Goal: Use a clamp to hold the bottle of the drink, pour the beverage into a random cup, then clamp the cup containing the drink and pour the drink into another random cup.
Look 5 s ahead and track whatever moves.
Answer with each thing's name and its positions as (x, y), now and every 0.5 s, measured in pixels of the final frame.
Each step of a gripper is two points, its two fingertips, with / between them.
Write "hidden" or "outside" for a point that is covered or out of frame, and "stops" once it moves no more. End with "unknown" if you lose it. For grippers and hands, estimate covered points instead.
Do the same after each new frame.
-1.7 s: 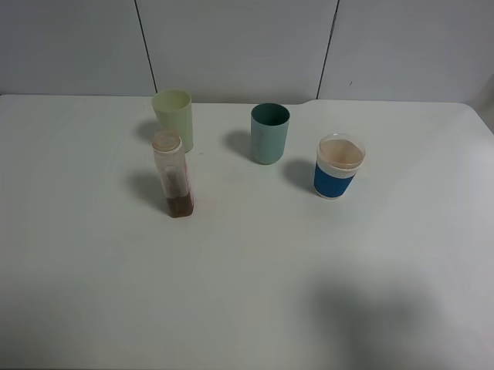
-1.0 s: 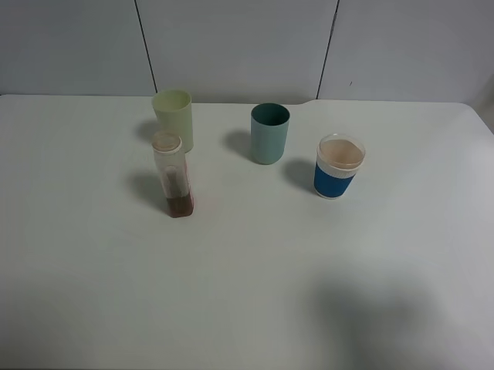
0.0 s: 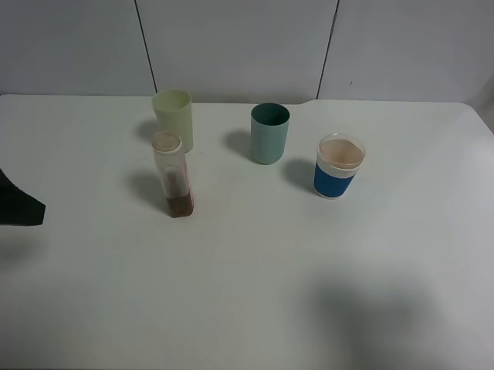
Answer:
clear drink bottle with pink label: (174, 175) (174, 175) (174, 175) (174, 175) (174, 175) (174, 175) (174, 175) (173, 175) (160, 173) (163, 173) hidden
black robot gripper: (44, 216)/(42, 208) (104, 217)/(102, 209) (156, 218)/(152, 208) (186, 220)/(174, 202) (191, 211)/(158, 196) (198, 202)/(152, 189) (204, 193)/(147, 183) (195, 171)/(139, 167) (180, 176)/(147, 173) (180, 179)/(150, 173) (174, 174)/(145, 164)

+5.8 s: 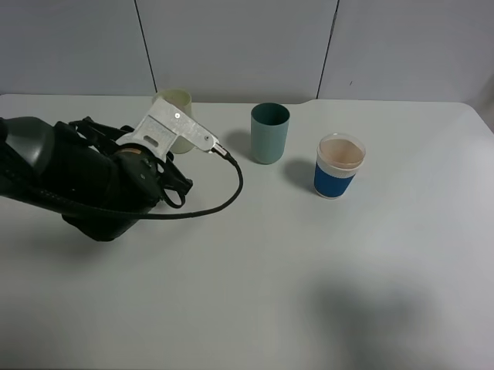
clear drink bottle with pink label: hidden hidden hidden (281, 112) (294, 106) (296, 94) (292, 95) (288, 95) (291, 91) (295, 85) (300, 79)
black robot gripper: (163, 164)/(139, 143) (207, 149)/(184, 121) (249, 133)/(230, 98) (283, 126)/(268, 86) (294, 121)/(285, 84) (299, 110)/(292, 72) (294, 111)/(287, 75) (290, 112)/(283, 78) (291, 107)/(287, 75) (294, 101)/(295, 70) (297, 95)/(302, 65)

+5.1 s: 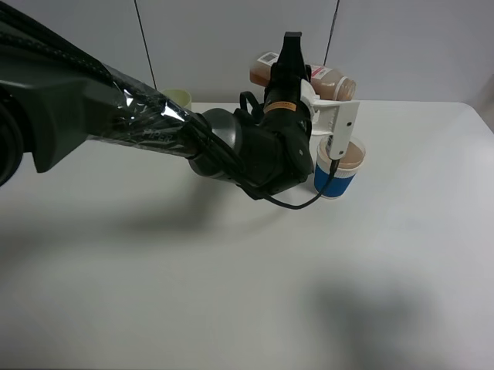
clear drink bottle with pink label: (301, 78) (304, 75) (304, 73) (302, 71) (301, 68) (300, 66) (299, 66) (298, 63) (301, 61) (304, 59) (310, 56)
black robot gripper: (297, 94)/(303, 64) (299, 91)/(307, 61) (299, 89)/(308, 60) (298, 87)/(307, 58) (297, 85)/(306, 55) (296, 83)/(304, 53) (296, 82)/(305, 52) (294, 79)/(305, 50) (296, 77)/(308, 48) (298, 75)/(312, 46) (304, 72)/(318, 44)

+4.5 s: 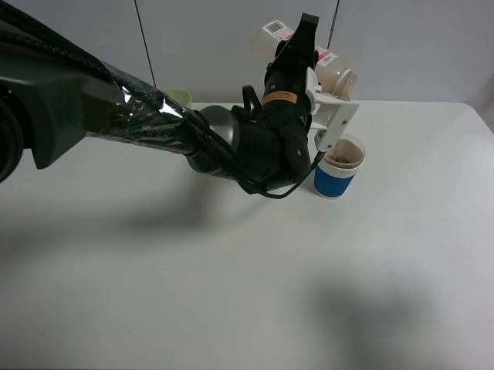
clear drink bottle with pink label: (304, 59) (311, 56) (321, 51) (333, 45) (321, 53) (292, 57) (250, 69) (197, 88) (149, 106) (134, 118) (142, 134)
black robot gripper: (298, 75)/(312, 46) (304, 72)/(318, 44) (314, 67)/(329, 40) (324, 61)/(341, 36) (316, 69)/(326, 40) (288, 75)/(287, 36) (246, 88)/(225, 41) (208, 106)/(178, 77) (171, 125)/(133, 110) (150, 139)/(118, 123) (159, 152)/(128, 136)

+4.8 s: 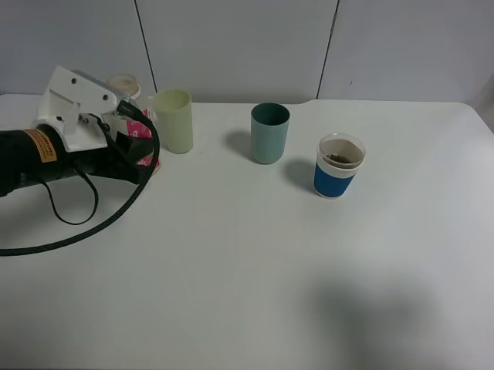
clear drink bottle with pink label: (134, 126) (158, 150) (164, 162) (167, 165) (167, 166) (168, 168) stops
black robot gripper: (151, 145)/(120, 129) (175, 166)/(145, 152) (180, 177)/(150, 163) (183, 180)/(153, 166) (183, 180)/(153, 167) (185, 181)/(154, 168) (195, 188)/(144, 162) (197, 192)/(134, 160) (170, 196)/(108, 166) (120, 154)/(55, 142) (85, 103)/(5, 83)

